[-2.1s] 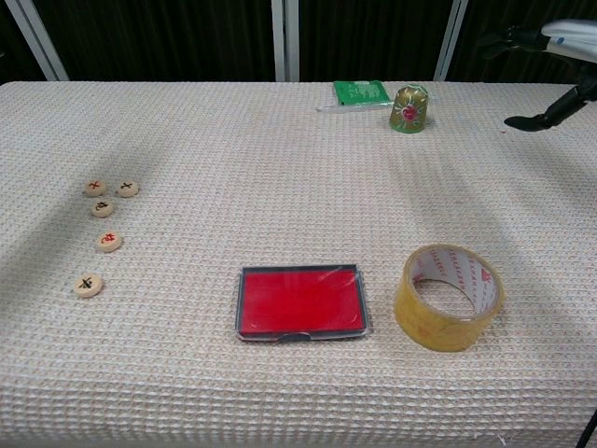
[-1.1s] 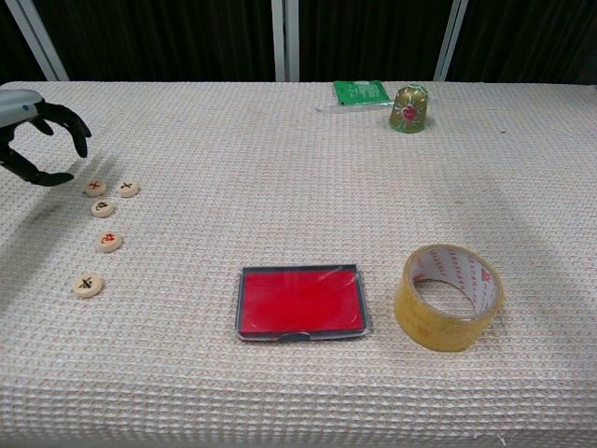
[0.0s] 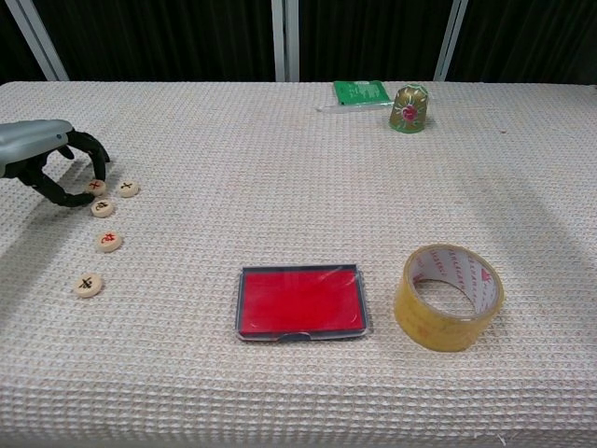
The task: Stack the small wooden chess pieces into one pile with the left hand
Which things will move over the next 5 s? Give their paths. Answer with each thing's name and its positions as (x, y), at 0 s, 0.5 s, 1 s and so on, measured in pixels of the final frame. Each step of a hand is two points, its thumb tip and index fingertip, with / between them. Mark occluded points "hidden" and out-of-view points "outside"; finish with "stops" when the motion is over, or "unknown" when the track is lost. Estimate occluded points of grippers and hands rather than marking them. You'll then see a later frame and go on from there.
wooden chess piece with red character: (96, 188) (123, 167) (124, 178) (128, 182) stops
left robot hand: (93, 197)/(101, 180) (120, 176)/(129, 160) (121, 187)/(130, 171) (125, 191)/(133, 175) (124, 191)/(131, 175) (115, 185)/(125, 165) (100, 182)/(117, 156) (97, 218)/(113, 194) (99, 211)/(111, 190) (99, 213)/(110, 195) (99, 212)/(109, 195)

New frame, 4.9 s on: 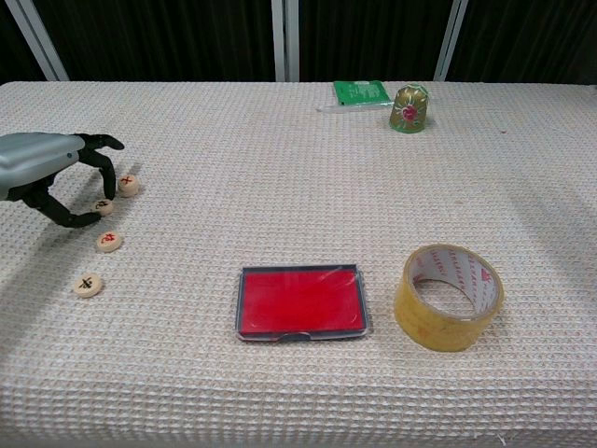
wooden chess piece with black character: (103, 207) (95, 187) (116, 169) (119, 175) stops
left robot hand: (100, 216)/(110, 199) (93, 195)/(103, 179) (114, 175)/(122, 161) (117, 181)/(124, 167) (118, 183)/(126, 169) (122, 185)/(130, 168) (115, 188)/(127, 166) (64, 192)/(79, 165) (90, 236)/(105, 212) (109, 248)/(124, 226) (109, 250)/(122, 231)

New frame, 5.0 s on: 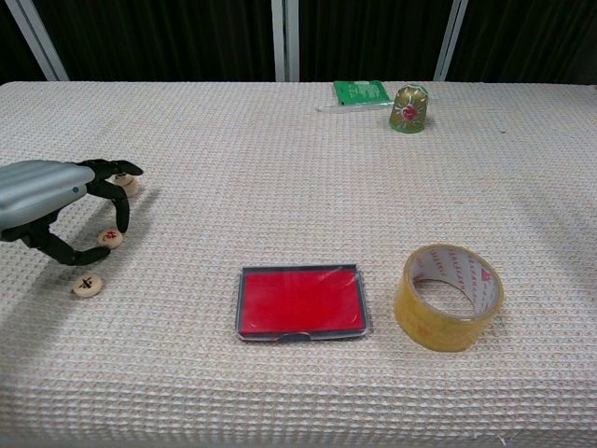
wooden chess piece with red character: (110, 239) (98, 175) (115, 161) (119, 166) (117, 170) stops
left robot hand: (109, 250)/(122, 231) (98, 187)/(111, 169) (116, 170)/(125, 156) (120, 173)/(129, 160) (118, 178)/(126, 165) (122, 178)/(131, 165) (123, 179)/(132, 163) (96, 181)/(113, 155) (12, 213)/(32, 183) (61, 276)/(84, 246) (73, 295)/(94, 267)

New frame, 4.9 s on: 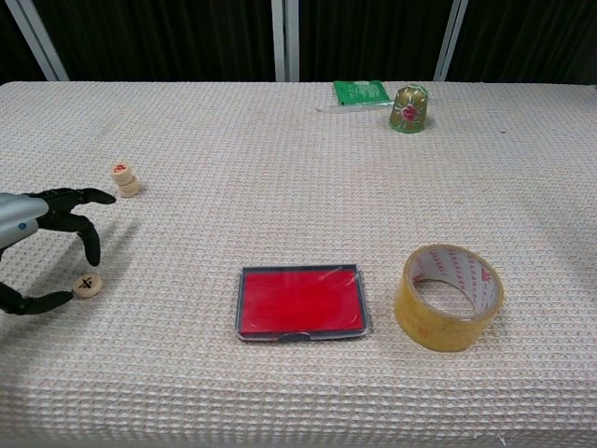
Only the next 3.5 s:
wooden chess piece with black character: (88, 286) (88, 286) (87, 212) (100, 157) (115, 159) (116, 163) stops
left robot hand: (72, 295)/(94, 265) (77, 296)/(95, 273) (78, 222)/(92, 201) (93, 165)/(104, 147) (108, 166)/(118, 151) (109, 170)/(119, 155) stops

